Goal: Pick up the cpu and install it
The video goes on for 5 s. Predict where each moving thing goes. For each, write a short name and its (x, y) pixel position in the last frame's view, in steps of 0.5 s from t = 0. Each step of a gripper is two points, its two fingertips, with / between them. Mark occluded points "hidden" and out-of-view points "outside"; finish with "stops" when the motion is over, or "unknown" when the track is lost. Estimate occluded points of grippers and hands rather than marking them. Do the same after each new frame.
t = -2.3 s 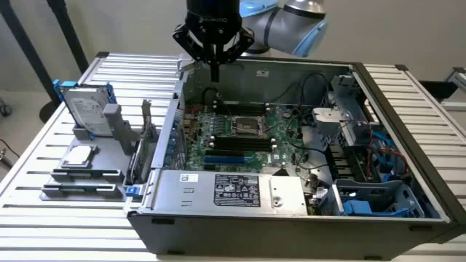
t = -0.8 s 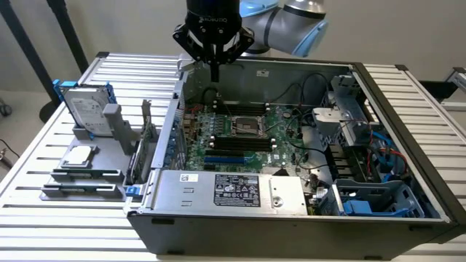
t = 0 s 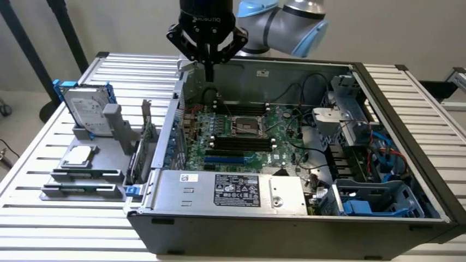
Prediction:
gripper: (210, 79)/(210, 79) (198, 79)/(198, 79) (186, 79)/(185, 79) (173, 79)/(173, 79) (161, 78)/(160, 78) (148, 78)/(148, 78) (136, 77)/(135, 77) (123, 77)/(123, 77) (111, 76)/(110, 76) (98, 76)/(98, 76) (86, 77)/(86, 77)

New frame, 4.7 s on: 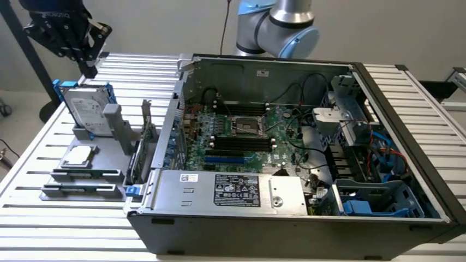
gripper: (93, 77)/(93, 77) (81, 77)/(81, 77) (69, 78)/(69, 78) (57, 79)/(57, 79) (49, 80)/(49, 80) (49, 80)/(49, 80) (49, 80)/(48, 80) (50, 80)/(47, 80) (57, 80)/(40, 79) (62, 83)/(38, 81) (67, 87)/(40, 85)

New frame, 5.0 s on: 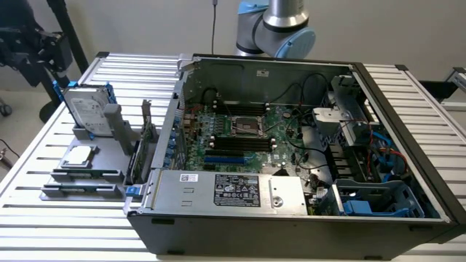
gripper: (67, 87)/(40, 85) (69, 91)/(43, 89) (70, 97)/(43, 95) (70, 103)/(43, 102) (70, 109)/(43, 108) (73, 113)/(43, 112) (75, 116)/(45, 115) (77, 120)/(47, 119) (78, 123)/(49, 122) (79, 126)/(51, 125) (80, 129)/(52, 128)

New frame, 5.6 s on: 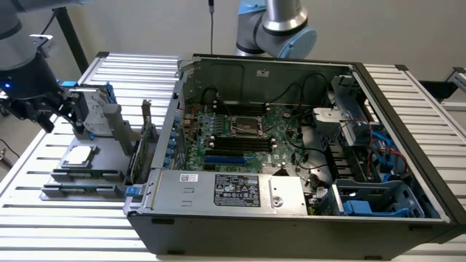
gripper: (82, 133)/(54, 132) (83, 136)/(55, 135) (84, 138)/(57, 138) (85, 141)/(59, 141) (87, 144)/(60, 144) (88, 147)/(62, 147) (89, 151)/(63, 150) (90, 153)/(65, 153) stops

